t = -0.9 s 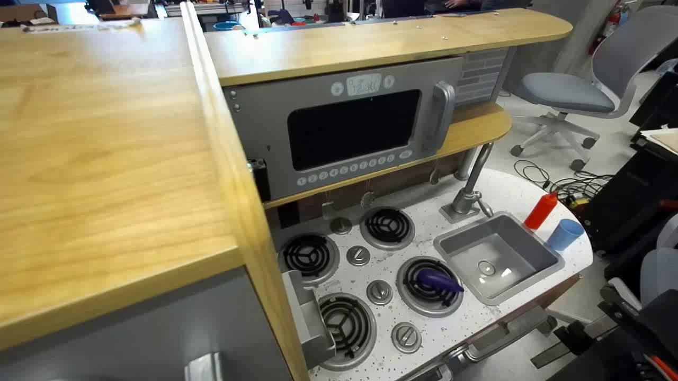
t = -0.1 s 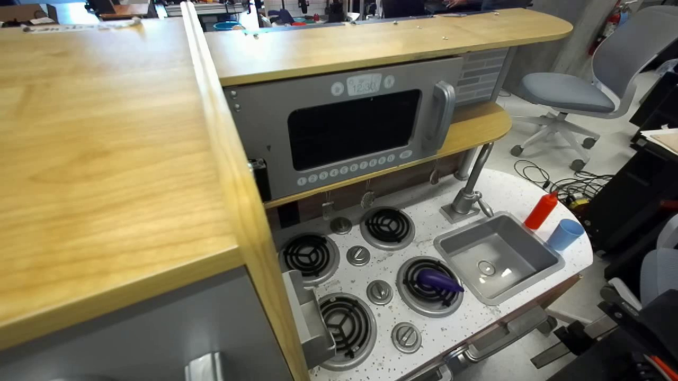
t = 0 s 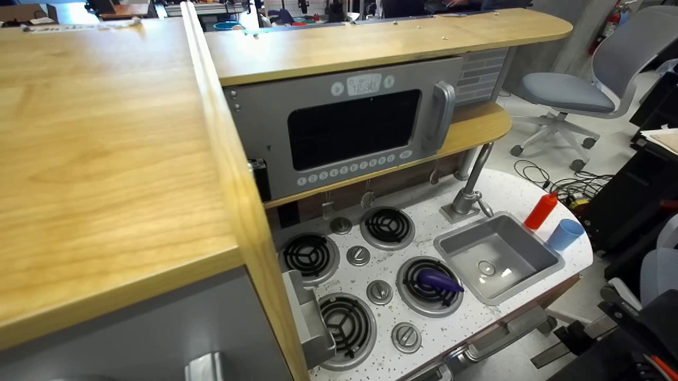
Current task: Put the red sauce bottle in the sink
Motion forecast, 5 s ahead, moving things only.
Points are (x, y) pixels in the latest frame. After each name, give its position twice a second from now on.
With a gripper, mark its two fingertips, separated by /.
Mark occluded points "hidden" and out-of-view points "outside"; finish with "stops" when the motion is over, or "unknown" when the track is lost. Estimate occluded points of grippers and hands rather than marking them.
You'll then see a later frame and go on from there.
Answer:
gripper: outside outside outside outside outside (675, 129)/(642, 147) (641, 168)/(607, 183) (607, 177)/(574, 188) (579, 188)/(548, 197) (565, 194)/(535, 203) (558, 201)/(532, 209)

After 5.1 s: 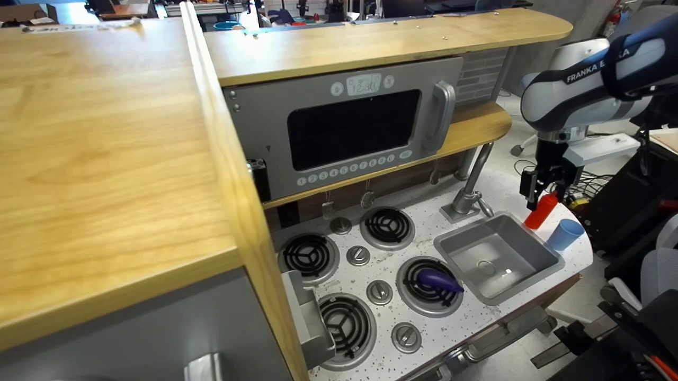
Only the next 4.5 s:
red sauce bottle: (541, 211) (542, 207) (532, 208) (518, 216) (511, 230) (510, 246) (509, 261) (507, 270) stops
gripper: (557, 201)/(532, 209) (550, 202)/(538, 205) (544, 199)/(532, 203) (519, 210)/(509, 213) (519, 225)/(510, 229) (528, 254)/(519, 258) (520, 257)/(511, 262) (513, 262)/(504, 268) (522, 258)/(503, 269) (534, 235)/(508, 248)

